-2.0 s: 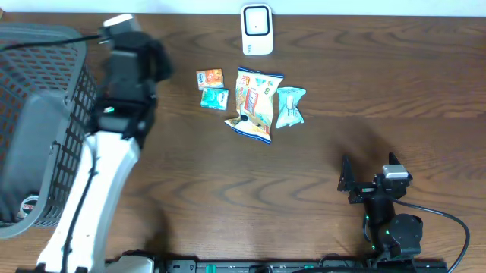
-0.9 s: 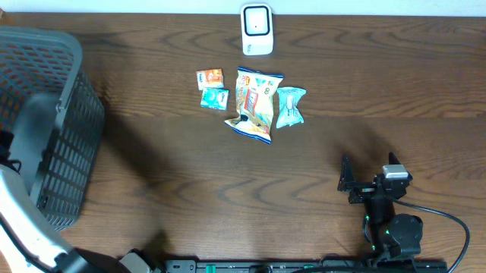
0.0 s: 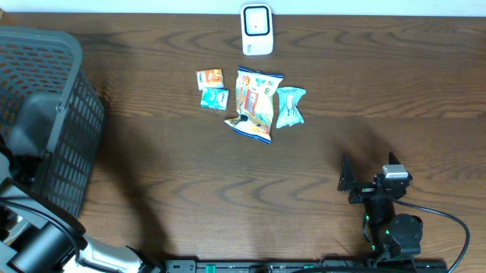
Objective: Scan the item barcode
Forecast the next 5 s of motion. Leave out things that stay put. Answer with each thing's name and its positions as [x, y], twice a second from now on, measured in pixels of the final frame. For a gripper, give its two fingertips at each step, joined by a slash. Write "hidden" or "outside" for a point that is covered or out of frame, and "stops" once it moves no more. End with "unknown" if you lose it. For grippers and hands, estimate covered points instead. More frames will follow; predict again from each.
robot's left gripper: [17, 213]/[34, 178] [12, 227]/[24, 191] [24, 219]/[33, 191] [28, 209]/[34, 187] outside [20, 74]/[30, 54] [167, 78]/[187, 71] [195, 117]/[218, 113] [186, 107]/[215, 103] [116, 98]/[130, 94] [87, 108]/[94, 106]

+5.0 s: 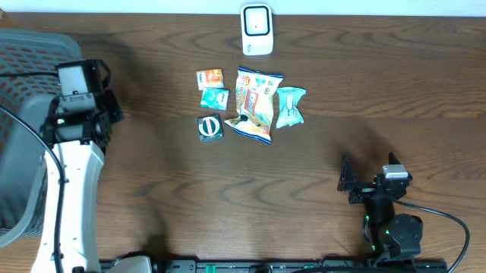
grey plastic basket: [46, 133] [38, 127] stops
robot's left gripper: [87, 108]/[94, 106] [79, 110]/[92, 106] [108, 125]/[147, 118] [106, 136]/[149, 126] stops
robot's right gripper: [346, 155]/[388, 153] [346, 155]/[388, 153] [346, 155]/[388, 153] [346, 155]/[388, 153] [347, 155]/[388, 153] [343, 156]/[383, 141] [373, 171]/[425, 140] [289, 140]/[297, 95] [274, 124]/[282, 101] [273, 103]/[300, 93] [288, 87]/[323, 81]

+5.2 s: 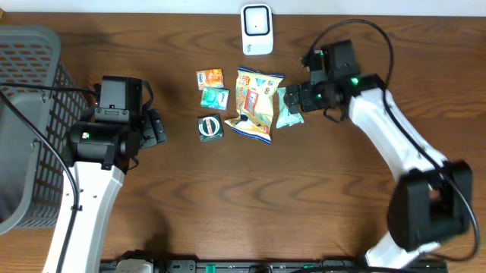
light teal pouch: [289, 107] [289, 107] [289, 107] [290, 107] [295, 110] [300, 114] [300, 115] [299, 116] [296, 116] [289, 114] [287, 108]
robot's right gripper: [285, 99]/[318, 93] [269, 97]/[298, 91] [278, 93]/[296, 93] [275, 103]/[288, 103] [285, 110]/[301, 109] [285, 110]/[308, 108] [275, 113]/[303, 103] [282, 117]/[311, 105] [293, 117]/[311, 110] [285, 115]/[289, 114] [288, 109]/[291, 110]

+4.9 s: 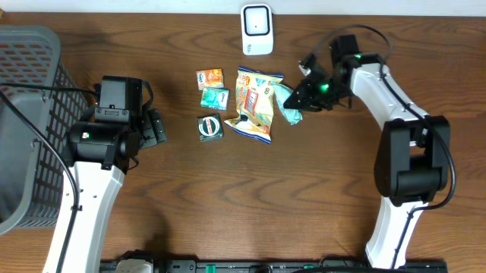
light teal pouch: [287, 104] [288, 127] [322, 115] [324, 121] [325, 122] [325, 122] [325, 122] [325, 129] [306, 118] [277, 110] [287, 124]
robot's right gripper: [286, 106]/[289, 106] [290, 128]/[292, 130] [322, 116]/[330, 125] [315, 106]/[333, 112] [304, 112]/[324, 114] [300, 116]/[320, 113] [305, 116]/[325, 113] [314, 129]/[335, 126] [331, 128]/[332, 128] [271, 112]/[271, 112] [288, 128]/[289, 129]

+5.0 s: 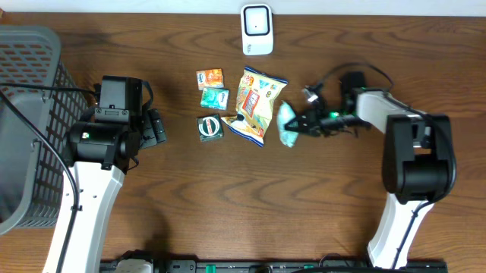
light teal pouch: [287, 124] [323, 126] [341, 131] [335, 130] [290, 126] [289, 126] [289, 126] [286, 116] [273, 64] [252, 55] [244, 60]
robot's right gripper: [288, 128]/[289, 129] [323, 120]/[334, 129] [329, 122]/[355, 130] [326, 126]/[341, 131] [283, 128]/[298, 128] [296, 111]/[313, 114] [291, 130]/[297, 131] [290, 119]/[290, 119] [278, 75]/[278, 75] [257, 65]/[257, 65] [251, 69]/[251, 69]

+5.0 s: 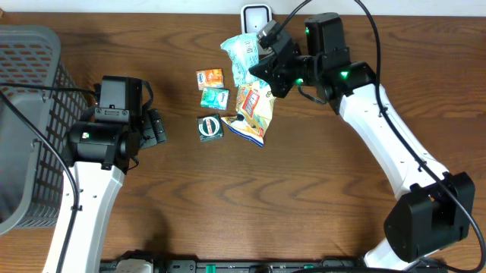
light teal pouch: [244, 60] [247, 60] [252, 60] [301, 75] [312, 93] [308, 109] [308, 109] [308, 103] [306, 66] [297, 33] [258, 17]
robot's right gripper: [251, 69]/[251, 69] [255, 67]/[255, 67] [261, 69]/[261, 69] [317, 83]/[317, 83] [332, 107]/[334, 107] [283, 122]/[298, 111] [301, 102]/[323, 94] [301, 104]/[319, 101] [307, 105]/[307, 105] [301, 22]/[302, 22] [258, 13]/[258, 13]

